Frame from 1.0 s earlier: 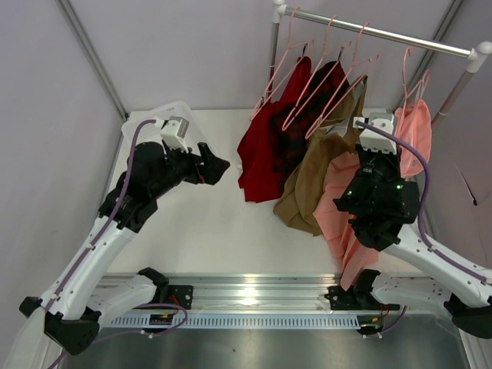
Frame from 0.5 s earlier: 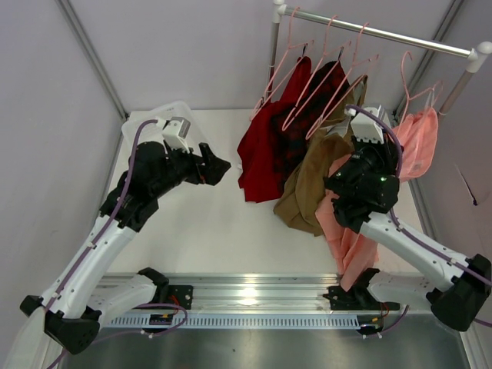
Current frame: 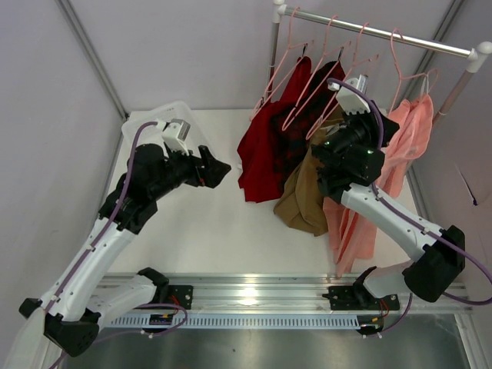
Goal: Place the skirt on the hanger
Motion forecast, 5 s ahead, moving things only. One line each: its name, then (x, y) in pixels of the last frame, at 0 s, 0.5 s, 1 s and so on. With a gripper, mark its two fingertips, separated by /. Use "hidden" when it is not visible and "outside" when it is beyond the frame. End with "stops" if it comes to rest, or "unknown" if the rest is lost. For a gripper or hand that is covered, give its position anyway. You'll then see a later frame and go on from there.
salmon pink skirt: (377, 183) (380, 165) (376, 164) (376, 162) (373, 160) (373, 171) stops
pink plastic hanger: (401, 88) (410, 71) (409, 72) (414, 70) (405, 62) (410, 89) (417, 109) stops
robot's left gripper: (206, 161)/(230, 166) (206, 160)/(229, 166) (206, 160)/(229, 167) (206, 160)/(229, 166) (204, 159)/(228, 164) (204, 159)/(228, 162) (202, 158)/(227, 160) (202, 153)/(227, 155) (193, 148)/(220, 150) (174, 176)/(202, 178) (162, 194)/(190, 193)
robot's right gripper: (398, 124)/(398, 124) (399, 101)/(399, 101) (398, 105)/(398, 105) (397, 102)/(397, 102) (399, 101)/(399, 101) (411, 116)/(411, 116) (406, 128)/(406, 128) (387, 117)/(420, 127) (389, 109)/(429, 114) (340, 190)/(367, 187) (337, 201)/(359, 203)

